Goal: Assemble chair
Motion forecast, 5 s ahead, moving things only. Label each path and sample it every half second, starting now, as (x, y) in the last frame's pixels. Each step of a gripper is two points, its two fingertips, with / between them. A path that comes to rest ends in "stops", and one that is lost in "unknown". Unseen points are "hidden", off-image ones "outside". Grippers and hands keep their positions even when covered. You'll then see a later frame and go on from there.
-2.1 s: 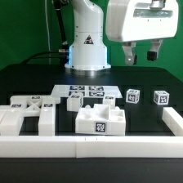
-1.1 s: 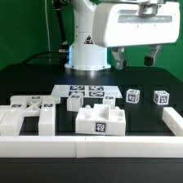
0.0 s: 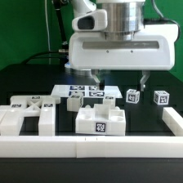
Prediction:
white chair seat: (101, 120) (101, 120) (101, 120) (101, 120) (101, 120) (100, 120) (105, 121) (127, 126) (143, 130) (148, 132) (148, 132)
gripper: (104, 90)/(136, 90) (103, 106)/(135, 108) (109, 111)/(141, 112) (109, 119)/(139, 120) (114, 120)/(132, 120) (122, 120)/(124, 120) (123, 120)/(125, 120) (147, 124)/(149, 124) (164, 129)/(166, 129) (169, 131)/(171, 130) (148, 127)/(171, 127)

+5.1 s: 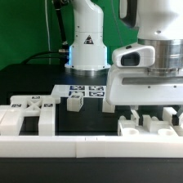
white chair leg: (109, 103) (109, 103) (109, 103) (109, 103) (109, 103) (109, 103) (109, 103) (109, 103) (109, 103) (109, 103) (111, 97)
gripper: (146, 125)/(170, 124) (133, 103)/(166, 103) (105, 90)/(135, 91) (102, 93)/(131, 94) (95, 96)/(122, 97) (93, 96)/(120, 97) (94, 96)/(120, 97) (95, 101)/(121, 102) (95, 102)/(121, 103) (102, 103)/(114, 103) (104, 97)/(115, 98)

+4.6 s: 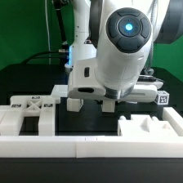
white chair leg: (109, 103) (112, 95) (120, 84) (131, 83) (143, 81) (153, 84) (162, 87) (168, 91) (170, 98) (169, 105) (171, 108)
gripper: (102, 103)/(114, 103) (105, 95)/(117, 95) (113, 82)/(126, 83) (122, 82)/(135, 83) (136, 79)/(151, 79) (149, 79)/(164, 79) (156, 80)/(172, 79) (160, 82)/(176, 81) (161, 90)/(177, 89) (160, 96)/(176, 96) (164, 98)/(179, 97)

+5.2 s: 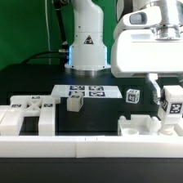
white chair seat: (148, 132) (148, 132) (149, 132) (149, 132) (149, 132) (149, 132) (149, 132) (149, 132) (149, 132) (149, 132) (152, 131)
white chair leg: (171, 109) (172, 112) (173, 115) (173, 116) (172, 115) (172, 115) (172, 115) (172, 115) (172, 115) (172, 115) (173, 115)
gripper: (164, 99)/(179, 99) (165, 106)/(180, 106) (165, 107)/(180, 107) (159, 109)/outside (153, 101)/outside (154, 92)/outside (156, 101)/outside (153, 102)/outside (164, 98)/(179, 97) (164, 98)/(180, 97) (166, 97)/outside

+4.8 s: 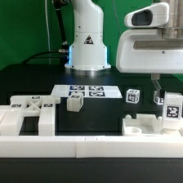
white chair seat: (151, 131) (153, 132) (154, 132) (154, 132) (154, 132) (154, 132) (154, 132) (156, 132) stops
white chair leg: (172, 114) (174, 115) (175, 116) (175, 116) (175, 116) (175, 116) (175, 116) (177, 116) stops
gripper: (165, 97)/(181, 98) (169, 97)/outside (167, 97)/outside (160, 98)/outside (159, 101)/outside (159, 103)/outside (169, 102)/(181, 101) (168, 102)/outside (170, 101)/outside (172, 100)/outside (171, 100)/outside

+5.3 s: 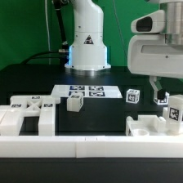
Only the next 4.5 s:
gripper: (165, 100)/outside (161, 101)/outside (162, 103)/outside (167, 103)/outside (170, 102)/outside (173, 102)/outside (175, 101)/outside (164, 100)/outside (161, 102)/outside (164, 103)/outside

